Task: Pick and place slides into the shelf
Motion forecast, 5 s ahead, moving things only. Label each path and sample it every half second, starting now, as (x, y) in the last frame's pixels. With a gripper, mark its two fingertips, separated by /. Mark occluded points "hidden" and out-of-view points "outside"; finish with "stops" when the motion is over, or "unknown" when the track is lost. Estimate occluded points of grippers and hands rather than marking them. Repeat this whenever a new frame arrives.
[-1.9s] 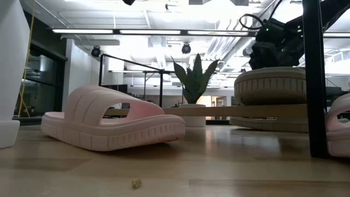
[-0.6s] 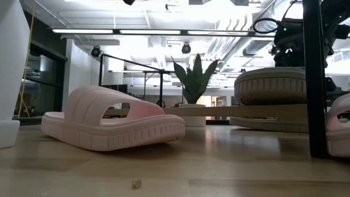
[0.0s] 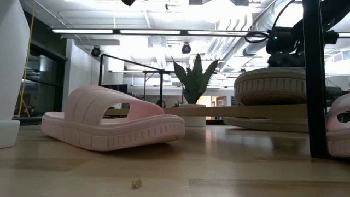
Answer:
beige slide sandal: (271, 117) (266, 117) stops
robot's right gripper: (280, 103)/(290, 110) (262, 102)/(270, 107) (278, 92)/(288, 96) (282, 95)/(293, 100) (279, 98)/(291, 106) (286, 102)/(298, 109) (282, 104)/(294, 111) (279, 99)/(290, 107) (283, 91)/(294, 100) (278, 82)/(286, 92) (282, 89)/(290, 100)

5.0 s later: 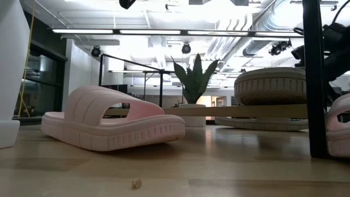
robot's right gripper: (282, 89)/(290, 100) (280, 86)/(288, 98) (280, 90)/(288, 101) (277, 90)/(285, 101) (278, 95)/(286, 106) (275, 96)/(283, 107) (278, 99)/(286, 110) (279, 99)/(288, 110) (280, 104)/(290, 114) (281, 107)/(292, 117) (280, 107)/(290, 117)

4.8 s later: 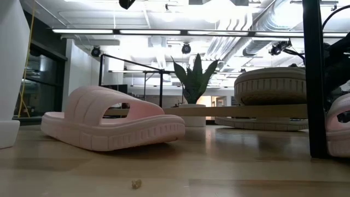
beige slide sandal: (264, 117) (263, 115) (263, 114) (262, 112) (262, 104) (261, 91) (254, 79) (245, 71) (234, 64) (222, 57) (217, 57)
robot's right gripper: (280, 105)/(289, 116) (276, 107)/(285, 118) (268, 107)/(276, 117) (269, 109)/(270, 109) (266, 98)/(266, 98) (266, 79)/(266, 79) (265, 65)/(265, 65) (259, 54)/(259, 54) (249, 49)/(249, 49) (232, 48)/(232, 48) (228, 50)/(228, 50)

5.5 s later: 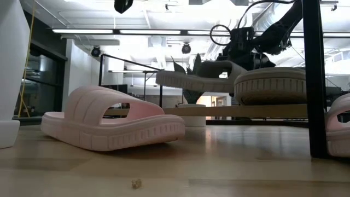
beige slide sandal: (207, 79) (209, 90) (209, 91) (207, 87) (206, 84) (202, 83) (202, 75) (202, 63) (202, 58) (200, 57) (202, 76)
robot's right gripper: (223, 66)/(223, 66) (227, 74)/(227, 74) (230, 77)/(230, 77) (227, 72)/(227, 72) (225, 68)/(225, 68) (223, 68)/(223, 68) (225, 62)/(225, 62) (219, 47)/(219, 47) (222, 47)/(222, 47) (215, 36)/(215, 36) (223, 59)/(223, 59)

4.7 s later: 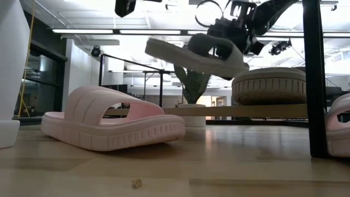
beige slide sandal: (200, 55) (203, 84) (203, 86) (204, 87) (205, 90) (205, 93) stops
robot's left gripper: (161, 1)/outside (161, 2)/outside (160, 2)/outside (160, 2)/outside (160, 2)/outside (160, 2)/outside (160, 2)/outside (160, 2)/outside (160, 4)/outside (169, 26)/(174, 16) (168, 26)/(174, 16)
robot's right gripper: (218, 43)/(218, 43) (224, 65)/(224, 65) (226, 67)/(226, 67) (227, 67)/(227, 68) (229, 72)/(228, 81) (229, 81)/(229, 91) (229, 84)/(228, 93) (227, 79)/(227, 87) (222, 77)/(222, 84) (221, 88)/(223, 93) (215, 94)/(215, 95)

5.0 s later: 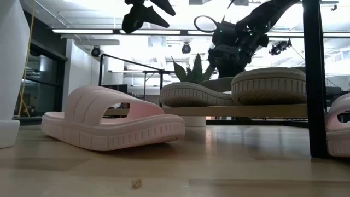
beige slide sandal: (206, 94) (206, 94) (206, 94) (207, 93) (211, 92) stops
robot's left gripper: (168, 26)/(174, 16) (168, 26)/(173, 16) (168, 25)/(173, 15) (168, 25)/(173, 15) (168, 26)/(173, 15) (168, 26)/(173, 15) (167, 27)/(172, 16) (143, 23)/(146, 12) (116, 32)/(117, 21) (112, 48)/(114, 35) (113, 55)/(117, 41)
robot's right gripper: (215, 94)/(215, 95) (207, 94)/(207, 94) (201, 96)/(201, 96) (207, 95)/(207, 95) (208, 92)/(208, 92) (208, 91)/(208, 91) (193, 82)/(193, 82) (215, 44)/(215, 44) (239, 37)/(239, 37) (251, 29)/(251, 30) (266, 34)/(268, 43)

